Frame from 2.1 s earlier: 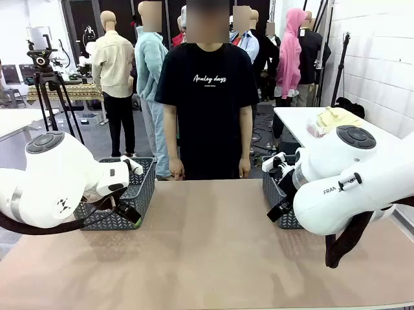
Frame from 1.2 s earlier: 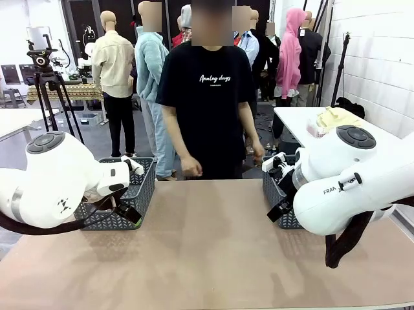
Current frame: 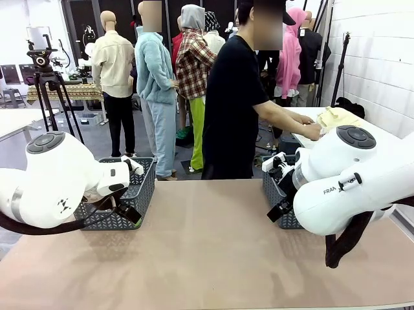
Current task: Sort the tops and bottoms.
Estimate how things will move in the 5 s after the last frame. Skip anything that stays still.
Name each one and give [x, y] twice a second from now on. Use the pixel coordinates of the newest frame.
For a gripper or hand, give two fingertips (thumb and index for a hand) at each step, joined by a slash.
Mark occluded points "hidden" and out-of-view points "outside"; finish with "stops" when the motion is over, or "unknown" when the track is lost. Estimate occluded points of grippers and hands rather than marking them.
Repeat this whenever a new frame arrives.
white plastic basket: [332, 130] [323, 127] [305, 116] [271, 123] [215, 145] [200, 150] [196, 151] [191, 140] [195, 93] [241, 107] [301, 118]
orange garment: [331, 132] [322, 128] [306, 118] [273, 125] [216, 148] [205, 166] [206, 183] [206, 196] stops
white garment: hidden hidden hidden [272, 115] [216, 135] [206, 161] [208, 188] [210, 209] stops
pale yellow garment: [338, 119] [327, 115] [305, 104] [271, 104] [214, 124] [206, 149] [209, 176] [212, 198] stops
hand on the left: [322, 128]/[320, 136] [333, 124]/[335, 130] [325, 112]/[328, 119] [262, 113]/[266, 123] [183, 120]/[181, 130] [169, 117]/[165, 127] [171, 112]/[165, 121] [168, 104]/[161, 111] [157, 91]/[155, 93] [199, 103]/[202, 118] [240, 115]/[245, 132]
hand on the right: [312, 120]/[315, 124] [300, 117]/[304, 123] [283, 101]/[285, 109] [256, 101]/[259, 112] [237, 131]/[241, 143] [231, 146]/[235, 156] [229, 157]/[232, 164] [225, 166]/[230, 170] [230, 156]/[235, 159] [271, 112]/[262, 119] [301, 108]/[296, 117]
robot's left gripper: [138, 222]/[118, 210] [138, 222]/[118, 210] [138, 222]/[118, 210] [138, 222]/[118, 210] [139, 210]/[118, 197] [104, 186]/[82, 172] [66, 159]/[41, 146] [71, 159]/[49, 148] stops
robot's right gripper: [291, 206]/[271, 220] [291, 206]/[271, 220] [291, 206]/[271, 220] [291, 206]/[271, 220] [295, 174]/[273, 188] [336, 138]/[309, 151] [366, 139]/[336, 148] [360, 132]/[332, 139] stops

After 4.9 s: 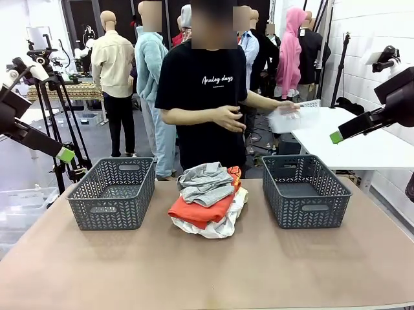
white plastic basket: [296, 117] [322, 124] stops
hand on the left: [240, 108]/[245, 127] [241, 143]/[245, 152] [206, 162]/[201, 170] [201, 165]/[197, 172] outside outside outside outside outside outside outside
hand on the right: [299, 106]/[294, 114] [308, 118]/[305, 131] [279, 150]/[286, 152] [275, 161]/[279, 167] outside outside outside outside outside outside outside
robot's left gripper: [70, 158]/[48, 146] [70, 158]/[48, 146] [70, 158]/[48, 146] [70, 158]/[48, 146] [70, 158]/[48, 146] [70, 158]/[48, 146] [72, 158]/[49, 146] [122, 167]/[100, 159] [124, 169]/[103, 161] [157, 161]/[138, 153] [186, 159]/[170, 152]

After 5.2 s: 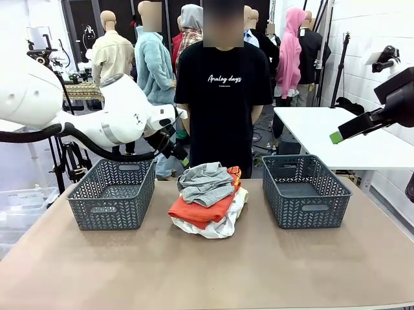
gray garment: [206, 184] [206, 184] [206, 184] [206, 184] [206, 184] [206, 184] [206, 184] [208, 185] [209, 178] [215, 160] [219, 136]
robot's left gripper: [187, 163]/[171, 157] [196, 174]/[181, 166] [207, 171]/[193, 164] [207, 170]/[192, 164] [203, 174]/[188, 169] [200, 177]/[188, 172] [198, 177]/[193, 175] [197, 175]/[195, 175] [204, 160]/[202, 159] [212, 128]/[211, 128] [217, 104]/[215, 103]

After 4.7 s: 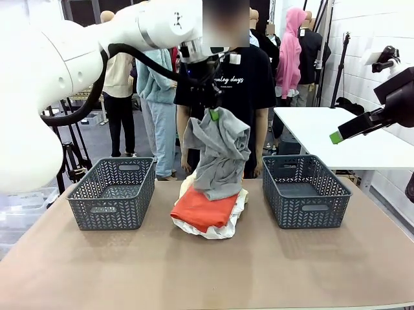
gray garment: [219, 151] [220, 127] [220, 127] [221, 128] [221, 128] [221, 128] [221, 128] [221, 128] [209, 103] [184, 77] [149, 72]
hand on the left: [191, 169]/[188, 174] [188, 171]/[184, 176] [175, 147]/[168, 153] [151, 121]/[143, 125] [141, 118]/[132, 124] [139, 131]/[130, 144] [139, 135]/[130, 152] [140, 133]/[131, 149] [139, 131]/[130, 146] [137, 130]/[128, 144] [136, 128]/[127, 142]
hand on the right: [255, 172]/[255, 177] [256, 172]/[256, 177] [256, 173]/[257, 177] [260, 172]/[262, 177] [265, 170]/[266, 176] [266, 170]/[267, 176] [266, 170]/[268, 176] [265, 170]/[266, 176] [259, 171]/[260, 176] [255, 172]/[255, 176] [254, 172]/[254, 176]
robot's left gripper: [217, 118]/[215, 117] [218, 96]/[216, 95] [219, 96]/[216, 95] [219, 96]/[217, 95] [219, 96]/[217, 95] [219, 96]/[217, 95] [219, 96]/[217, 95] [219, 96]/[217, 95] [217, 80]/[215, 79] [149, 14]/[146, 12] [92, 16]/[88, 14]

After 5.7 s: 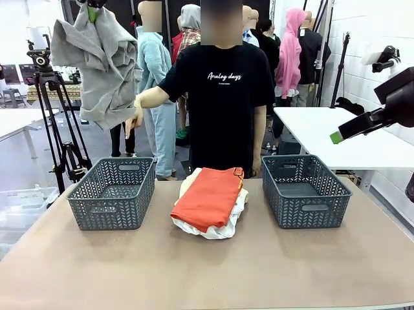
gray garment: [100, 65] [104, 88] [108, 110] [110, 130] [111, 146] [114, 160] [117, 173] [117, 182] [116, 190] stops
hand on the left: [135, 125]/[127, 139] [136, 124]/[128, 137] [138, 123]/[130, 135] [142, 126]/[135, 137] [151, 135]/[147, 143] [169, 152]/[165, 158] [185, 165]/[180, 169] [189, 168]/[186, 174] stops
robot's left gripper: [92, 21]/[89, 19] [78, 62]/[75, 62] [84, 81]/[81, 81] [99, 95]/[96, 95] [100, 99]/[97, 99] [106, 131]/[104, 132] [116, 146]/[114, 146] [114, 159]/[109, 160] [116, 160]/[99, 164] [120, 159]/[96, 164] [119, 159]/[96, 164]

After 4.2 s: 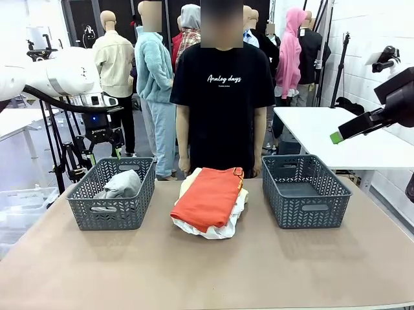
robot's left gripper: [119, 160]/[97, 165] [119, 159]/[96, 164] [119, 159]/[96, 164] [119, 159]/[96, 164] [126, 154]/[103, 159] [131, 143]/[107, 144] [126, 128]/[103, 131] stops
robot's right gripper: [362, 132]/[334, 139] [362, 132]/[334, 139] [362, 132]/[334, 139] [362, 132]/[334, 139] [362, 132]/[334, 139] [362, 132]/[334, 139] [362, 132]/[334, 139] [362, 132]/[334, 139] [326, 129]/[303, 134] [292, 135]/[272, 140] [288, 141]/[268, 147]

